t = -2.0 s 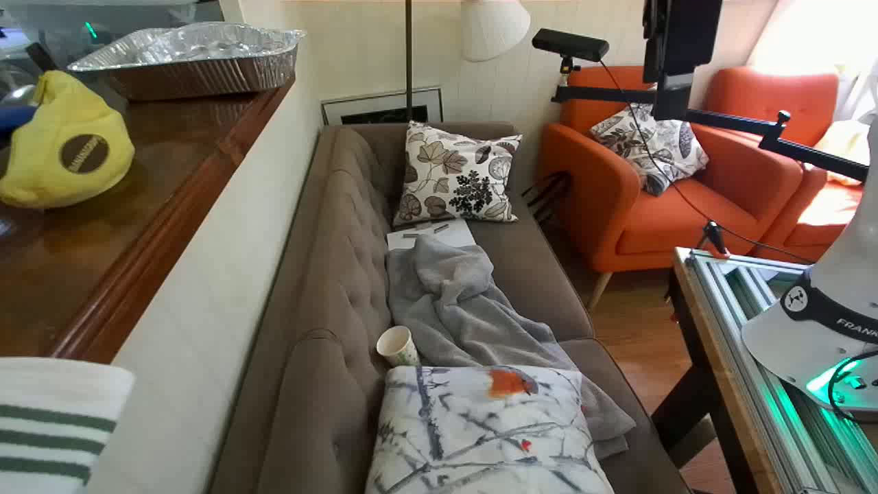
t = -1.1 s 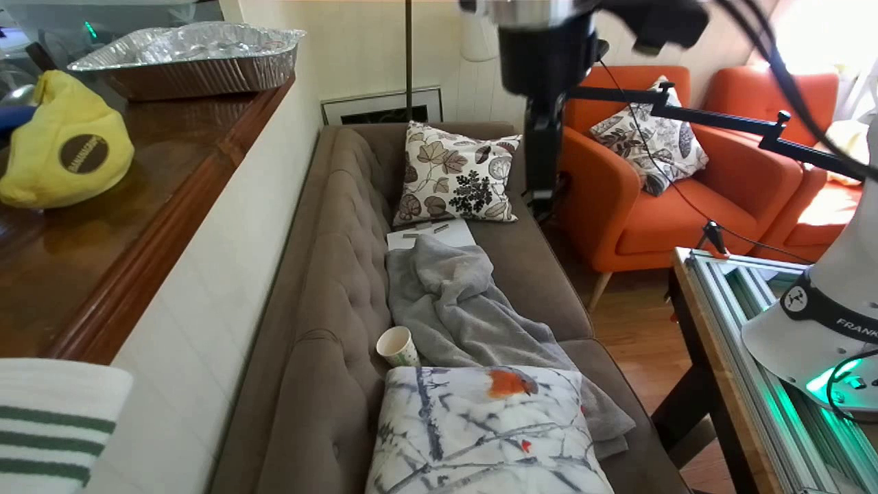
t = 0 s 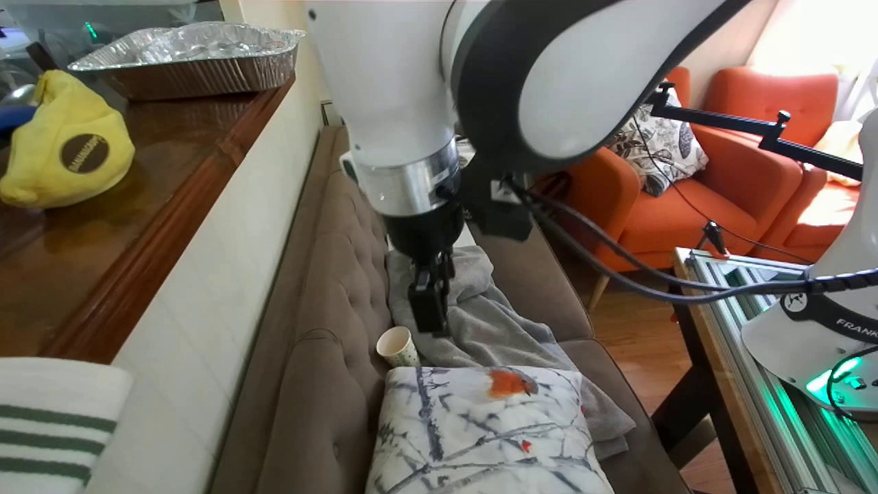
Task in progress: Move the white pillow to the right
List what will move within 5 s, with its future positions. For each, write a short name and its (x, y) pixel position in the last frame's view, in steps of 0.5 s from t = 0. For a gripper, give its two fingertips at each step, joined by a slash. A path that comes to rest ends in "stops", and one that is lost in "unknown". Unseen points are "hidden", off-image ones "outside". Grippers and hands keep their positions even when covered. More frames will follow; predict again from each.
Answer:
white pillow with bird and branch print: (486, 445) (486, 445) (486, 445) (486, 445) (486, 445) (486, 446) (484, 448) (483, 451) (483, 451) (483, 450) (501, 408)
gripper: (449, 272)/(443, 326) (392, 366)/(388, 428) (370, 381)/(369, 444) (350, 478)/outside outside outside outside outside (405, 456)/(405, 459) (409, 432)/(409, 435) (422, 324)/(421, 325)

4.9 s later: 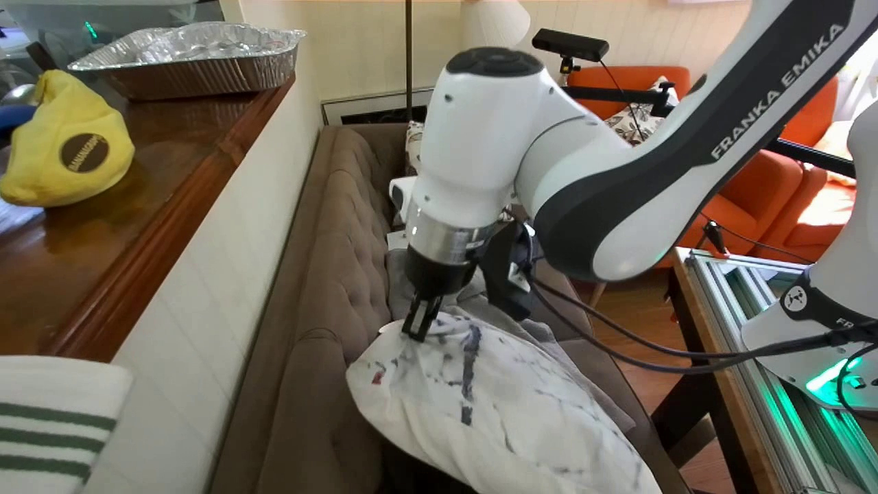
white pillow with bird and branch print: (502, 416) (497, 359) (501, 350) (457, 266) (428, 232) (438, 253) (415, 227) (410, 218) (402, 215) (385, 206) (386, 210)
gripper: (416, 336)/(415, 338) (467, 251)/(465, 252) (477, 247)/(476, 248) (458, 158)/(457, 159) (440, 125)/(438, 125) (440, 143)/(439, 144) (417, 107)/(416, 107) (416, 117)/(415, 118) (399, 103)/(398, 103) (388, 110)/(388, 110) (401, 124)/(400, 124)

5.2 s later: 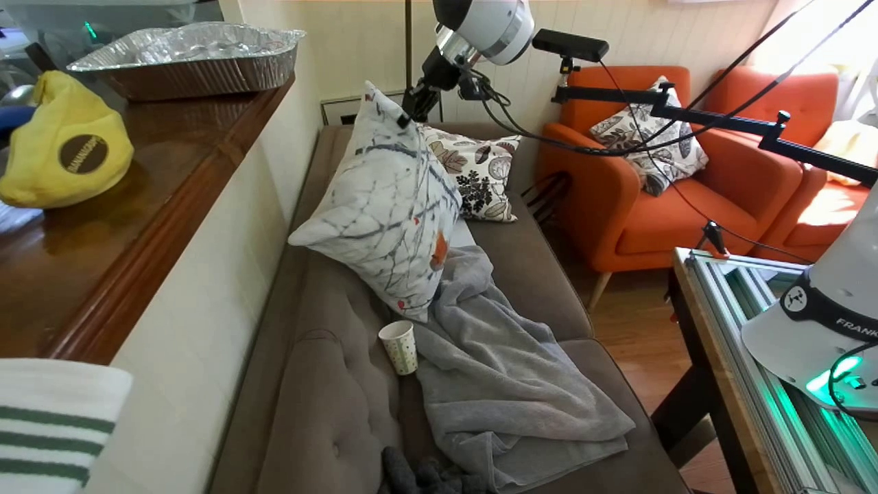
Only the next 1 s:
gripper: (404, 124)/(404, 125) (403, 97)/(391, 98) (404, 71)/(382, 75)

